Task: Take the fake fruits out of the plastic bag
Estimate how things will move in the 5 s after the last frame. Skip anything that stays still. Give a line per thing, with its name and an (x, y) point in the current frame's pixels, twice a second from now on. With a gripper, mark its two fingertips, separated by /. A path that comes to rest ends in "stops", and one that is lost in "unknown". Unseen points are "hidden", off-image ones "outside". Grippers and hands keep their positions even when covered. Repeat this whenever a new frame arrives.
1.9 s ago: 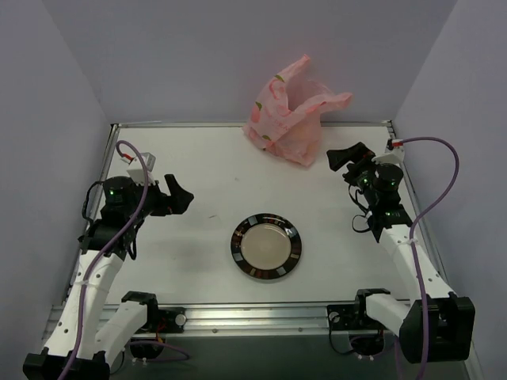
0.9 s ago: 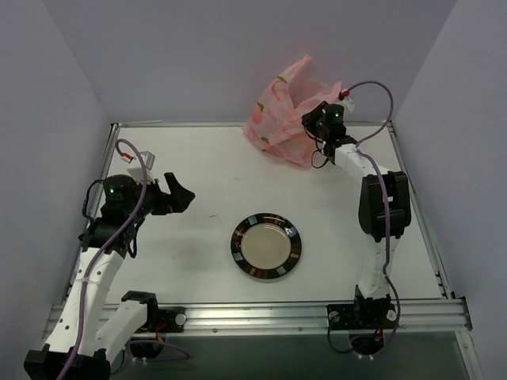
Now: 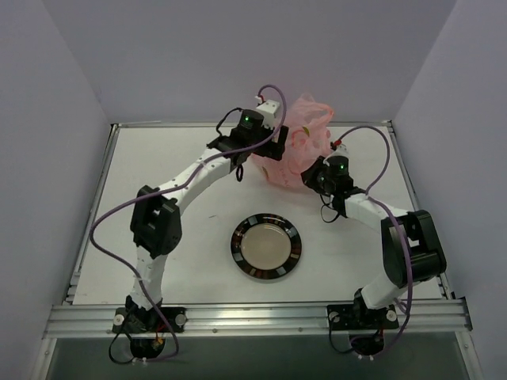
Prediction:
pink plastic bag: (294, 145) (296, 154) (288, 164) (282, 170) (282, 172) (282, 172) (284, 173) (287, 173) (287, 174) (287, 175) (279, 171)
red and orange berry sprig with green leaves: hidden (292, 165) (285, 166) hidden hidden hidden (283, 172) (284, 173) hidden (280, 172) (277, 169)
robot's left gripper: (263, 141)/(287, 150) (295, 141)/(295, 141) (245, 167)/(245, 167) (224, 194)/(224, 194) (282, 167)/(300, 178) (281, 158)/(296, 173) (233, 160)/(233, 160) (249, 173)/(260, 179) (276, 147)/(292, 164) (285, 166)/(289, 171) (234, 167)/(234, 167)
robot's right gripper: (300, 174)/(300, 174) (301, 179)/(301, 179) (303, 181)/(303, 181) (300, 199)/(300, 199) (301, 198)/(301, 198) (299, 200)/(299, 200) (302, 200)/(302, 200) (304, 201)/(304, 201) (300, 201)/(300, 201) stops

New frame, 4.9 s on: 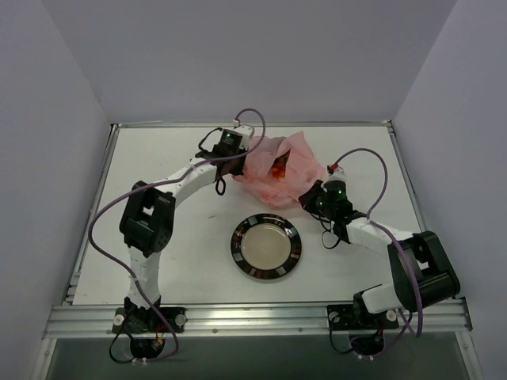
red and orange berry sprig with green leaves: (278, 169) (273, 169) (271, 169) (272, 169) (273, 170) (273, 170) (273, 170) (273, 170) (273, 166) (272, 174) (273, 244)
robot's left gripper: (241, 166)/(241, 166) (230, 187)/(230, 187) (235, 177)/(235, 177) (237, 182)/(237, 182) (240, 189)/(240, 189) (243, 196)/(243, 196) (243, 197)/(243, 197) (243, 197)/(243, 197) stops
robot's right gripper: (300, 198)/(300, 198) (302, 201)/(308, 203) (297, 168)/(297, 168) (285, 183)/(285, 183) (281, 178)/(291, 178) (270, 191)/(285, 190) (270, 166)/(286, 167) (273, 169)/(275, 169) (273, 162)/(277, 162) (270, 175)/(273, 174) (256, 230)/(273, 225)

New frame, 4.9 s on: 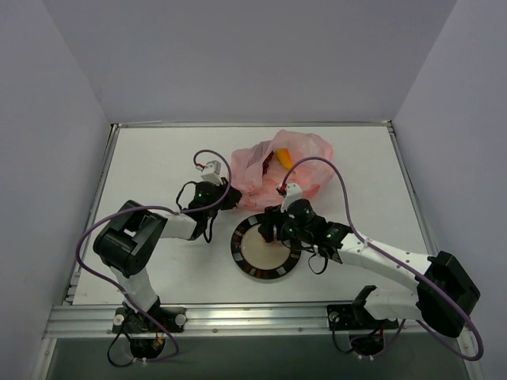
red and orange berry sprig with green leaves: (273, 242) (272, 252) stops
dark red grape bunch: (265, 164) (265, 164) hidden hidden hidden hidden (257, 175) (263, 172) (264, 167) (252, 211) (250, 234)
yellow-orange mango: (283, 159) (283, 159) (282, 159) hidden (275, 153) (273, 155) (273, 159) (282, 168) (285, 175) (287, 169) (288, 168)
robot's left gripper: (243, 192)/(243, 192) (243, 193)/(243, 193) (243, 192)/(243, 192) (243, 188)/(243, 188) (242, 188)/(242, 188) (239, 187)/(239, 187) (234, 180)/(234, 180) (231, 176)/(231, 176) (232, 173)/(232, 173) (236, 168)/(236, 168) (237, 168)/(237, 168)
robot's right gripper: (259, 229)/(272, 225) (268, 174)/(268, 174) (270, 172)/(271, 172) (259, 160)/(271, 164) (245, 157)/(254, 161) (243, 155)/(243, 155) (258, 160)/(258, 160) (262, 156)/(262, 156) (265, 153)/(265, 153) (256, 188)/(256, 188) (254, 230)/(254, 230)

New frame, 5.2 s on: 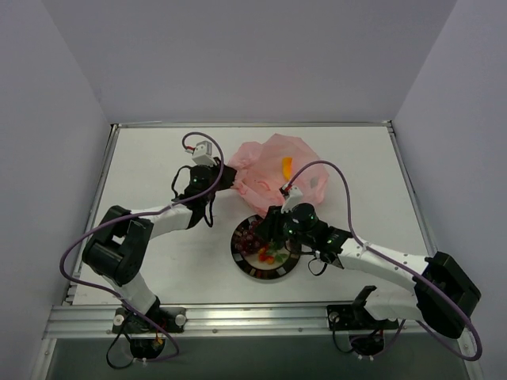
pink plastic bag: (279, 172) (280, 177) (283, 178) (287, 174) (283, 172) (281, 174) (282, 172) (282, 171) (283, 168) (289, 169) (295, 171)
yellow-orange mango: (288, 168) hidden hidden (286, 165) (286, 160) (285, 158) (287, 158) (287, 157) (289, 159) (284, 169) (275, 174)
robot's left gripper: (237, 169)/(237, 169) (238, 182)/(238, 182) (246, 186)/(246, 186) (247, 190)/(247, 190) (250, 198)/(250, 198) (253, 202)/(253, 202) (253, 199)/(253, 199) (253, 198)/(253, 198) (253, 197)/(253, 197) (255, 191)/(255, 191) (249, 178)/(249, 178)
robot's right gripper: (254, 229)/(259, 228) (263, 180)/(263, 180) (279, 177)/(280, 177) (281, 164)/(301, 170) (281, 158)/(301, 163) (280, 170)/(281, 170) (278, 151)/(290, 157) (283, 140)/(294, 156) (287, 139)/(294, 150) (281, 156)/(290, 164) (272, 163)/(281, 168)

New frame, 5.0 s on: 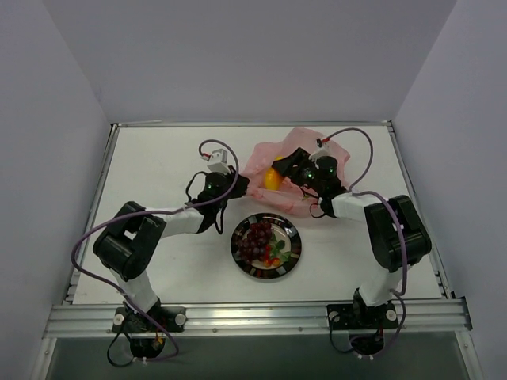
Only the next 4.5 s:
pink plastic bag: (295, 170) (301, 177) (284, 168) (282, 165) (282, 164) (282, 166) (283, 166) (279, 168) stops
yellow-orange mango: (275, 174) (273, 178) (265, 204) (279, 233) (287, 242) stops
robot's left gripper: (249, 179)/(249, 179) (250, 162)/(250, 162) (241, 140)/(241, 140) (240, 132)/(240, 132) (241, 134)/(241, 134) (238, 153)/(238, 153) (230, 155)/(239, 152) (207, 147)/(230, 141) (169, 172)/(197, 172) unknown
robot's right gripper: (272, 164)/(281, 169) (271, 162)/(280, 161) (252, 202)/(263, 194) (265, 231)/(279, 226) (280, 228)/(294, 227) (270, 232)/(290, 228) (279, 205)/(303, 201) (307, 182)/(334, 183) (340, 177)/(365, 184) unknown

